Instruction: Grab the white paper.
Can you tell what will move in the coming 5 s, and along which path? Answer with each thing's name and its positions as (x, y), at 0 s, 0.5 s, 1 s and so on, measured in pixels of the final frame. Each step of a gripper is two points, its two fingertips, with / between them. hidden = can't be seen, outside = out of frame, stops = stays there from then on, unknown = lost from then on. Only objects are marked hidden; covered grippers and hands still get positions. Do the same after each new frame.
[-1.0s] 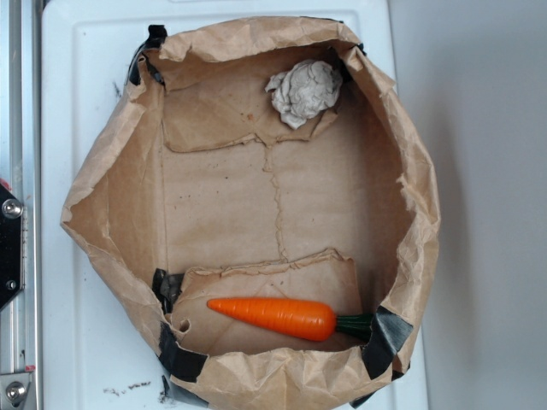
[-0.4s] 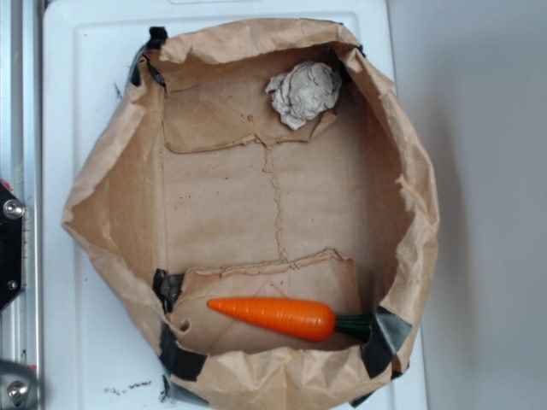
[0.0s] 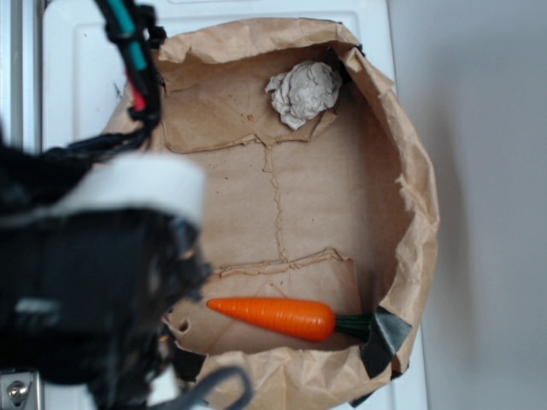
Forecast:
crumpled white paper ball: (304, 93) (304, 93) hidden hidden hidden hidden hidden hidden hidden (335, 104) (318, 125)
black robot gripper: (158, 389)/(171, 248) (298, 285)/(265, 138) (324, 261)/(294, 120) (315, 273)/(291, 130) (324, 257)/(303, 121) (326, 231)/(303, 102) (327, 192)/(300, 79) (333, 160)/(307, 70) (335, 141)/(315, 73) (332, 131)/(322, 79) (307, 151)/(306, 100)

